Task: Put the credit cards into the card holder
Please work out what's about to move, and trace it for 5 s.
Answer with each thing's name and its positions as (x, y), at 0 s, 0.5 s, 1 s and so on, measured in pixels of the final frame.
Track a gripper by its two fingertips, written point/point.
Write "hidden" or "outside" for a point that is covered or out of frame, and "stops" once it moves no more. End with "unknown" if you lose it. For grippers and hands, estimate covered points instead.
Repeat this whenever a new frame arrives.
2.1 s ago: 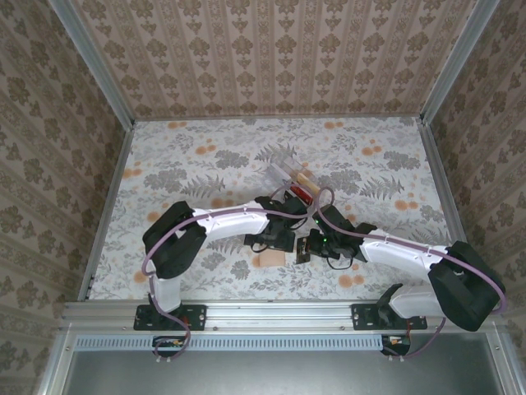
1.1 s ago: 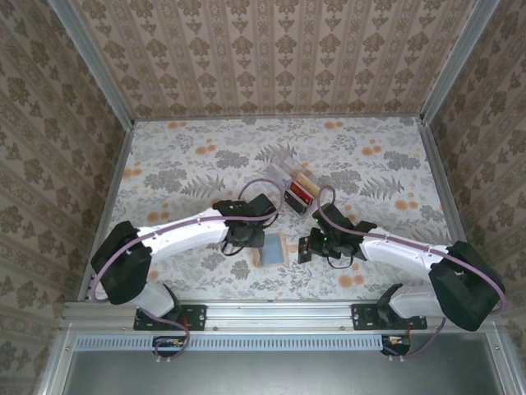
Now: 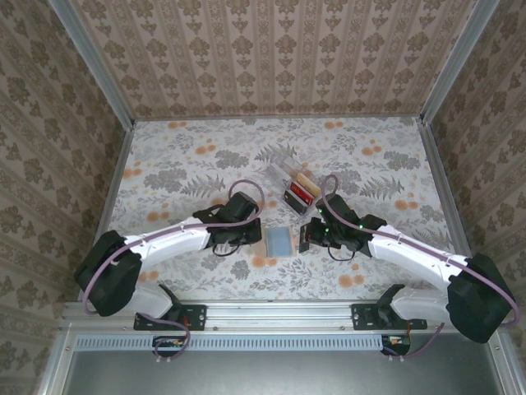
black credit card: (304, 238) (301, 240) (299, 238) (293, 235) (282, 236) (289, 239) (287, 231) (280, 237) (281, 241) (279, 241) (276, 240)
robot's left gripper: (257, 235)/(257, 235) (261, 235)/(261, 235) (261, 236)/(262, 236) (262, 235)/(263, 235) (263, 234)/(264, 234) (262, 236)/(263, 235) (261, 236)/(263, 236) (257, 236)/(263, 235) (245, 236)/(258, 234) (252, 241)/(257, 241) (247, 240)/(257, 239)
robot's right gripper: (308, 234)/(308, 234) (303, 236)/(303, 236) (300, 235)/(301, 236) (293, 231)/(294, 231) (285, 232)/(285, 233) (292, 235)/(292, 235) (294, 228)/(294, 229) (284, 236)/(285, 236) (284, 237)/(284, 237) (283, 237)/(283, 237) (280, 237)/(280, 237)

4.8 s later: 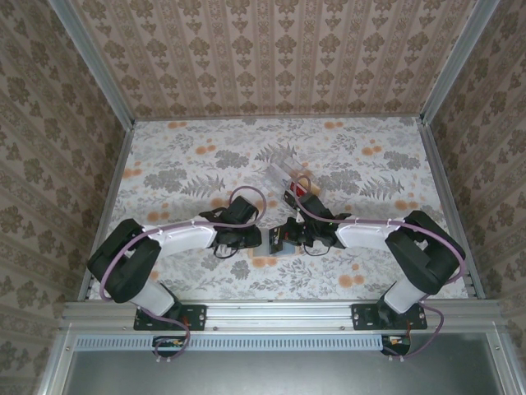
black credit card: (276, 240) (276, 240) (275, 240) (274, 240) (272, 241) (271, 244) (262, 243) stops
robot's left gripper: (251, 241)/(257, 240) (240, 240)/(255, 239) (243, 242)/(250, 241) stops
robot's right gripper: (280, 237)/(280, 237) (280, 237)/(281, 237) (282, 238)/(282, 238) (279, 238)/(279, 239) (275, 238)/(276, 238) (276, 242)/(276, 242) (265, 240)/(268, 242) (271, 243)/(275, 245) (266, 242)/(269, 244) (268, 243)/(272, 244) (281, 246)/(284, 247)

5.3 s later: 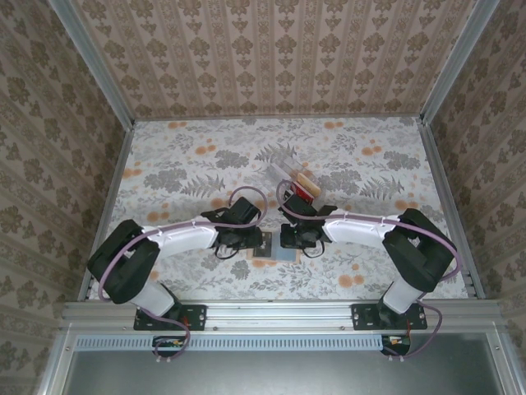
robot's left gripper: (248, 241)/(257, 240) (245, 236)/(257, 234) (237, 235)/(248, 232) (226, 226)/(242, 220) (211, 216)/(236, 204) (208, 212)/(229, 198) (235, 207)/(257, 195) stops
robot's right gripper: (285, 242)/(289, 242) (276, 233)/(280, 233) (271, 243)/(274, 243) (279, 202)/(294, 204) (306, 179)/(331, 184) (300, 176)/(320, 182) (294, 197)/(308, 194) (294, 200)/(305, 195) (297, 190)/(307, 185) (299, 186)/(313, 180) (306, 172)/(325, 176)

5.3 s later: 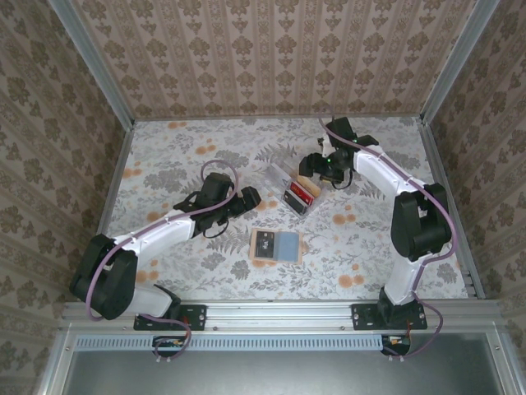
red credit card: (301, 194) (296, 197) (292, 199) (292, 199) (292, 199) (292, 199) (292, 199) (292, 199) (293, 199) (287, 196) (279, 190)
robot's left gripper: (233, 211)/(255, 198) (233, 211)/(256, 199) (233, 211)/(255, 199) (222, 218)/(244, 204) (218, 221)/(240, 206) (217, 221)/(239, 206) (218, 221)/(240, 206) (218, 221)/(240, 207) (221, 221)/(242, 206) (239, 210)/(255, 199) (261, 189)/(268, 180)
robot's right gripper: (302, 174)/(320, 179) (297, 182)/(313, 187) (299, 182)/(316, 181) (285, 197)/(294, 192) (288, 198)/(296, 192) (292, 194)/(298, 188) (293, 192)/(296, 190) (293, 190)/(293, 190) (293, 190)/(293, 189) (296, 189)/(297, 189) (282, 182)/(282, 183)

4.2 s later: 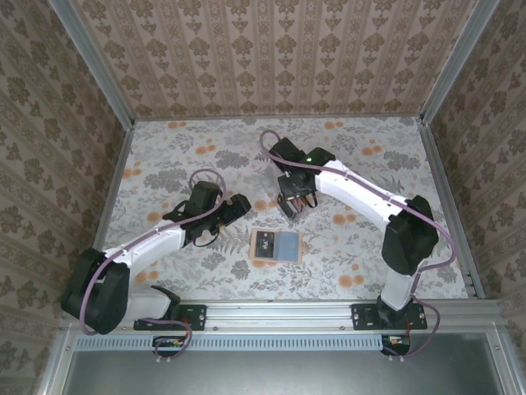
red credit card: (293, 199) (284, 193) (276, 188) (270, 184) (270, 184) (268, 197) (264, 230) (267, 235) (270, 239) (274, 241) (276, 242)
robot's left gripper: (226, 220)/(246, 206) (250, 202)/(261, 192) (263, 185)/(268, 179) (266, 183)/(269, 179) (267, 182)/(268, 180) (259, 192)/(259, 192) (260, 228)/(260, 228) (264, 234)/(264, 234) (267, 239)/(267, 239) (269, 241)/(270, 241) (272, 241)/(274, 241)
robot's right gripper: (296, 189)/(296, 189) (292, 185)/(293, 186) (280, 181)/(280, 181) (280, 179)/(281, 179) (281, 177)/(282, 178) (287, 191)/(291, 193) (283, 234)/(286, 235) (302, 245)/(306, 245) stops

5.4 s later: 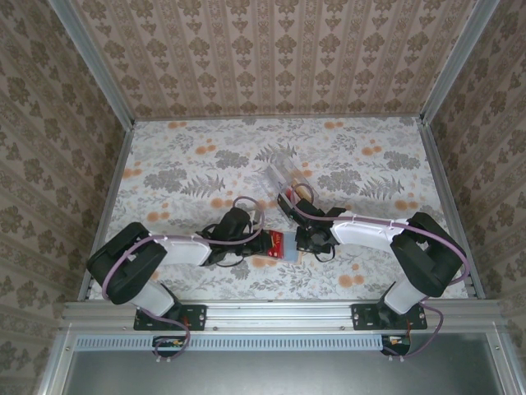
red credit card: (275, 244) (276, 244) (276, 244) (279, 245) (282, 245) (285, 245) stops
robot's left gripper: (271, 244)/(272, 243) (271, 245)/(273, 244) (271, 245)/(274, 244) (273, 244)/(280, 243) (269, 245)/(276, 245) (274, 245)/(280, 245) (276, 246)/(284, 246) (268, 235)/(279, 235) (252, 222)/(267, 219) (254, 214)/(269, 209) (256, 211)/(271, 205)
robot's right gripper: (303, 246)/(308, 247) (303, 246)/(308, 247) (303, 246)/(308, 247) (303, 247)/(308, 247) (303, 246)/(308, 247) (303, 246)/(307, 247) (303, 246)/(307, 247) (302, 226)/(313, 228) (304, 195)/(318, 193) (298, 191)/(315, 185) (300, 191)/(316, 184)

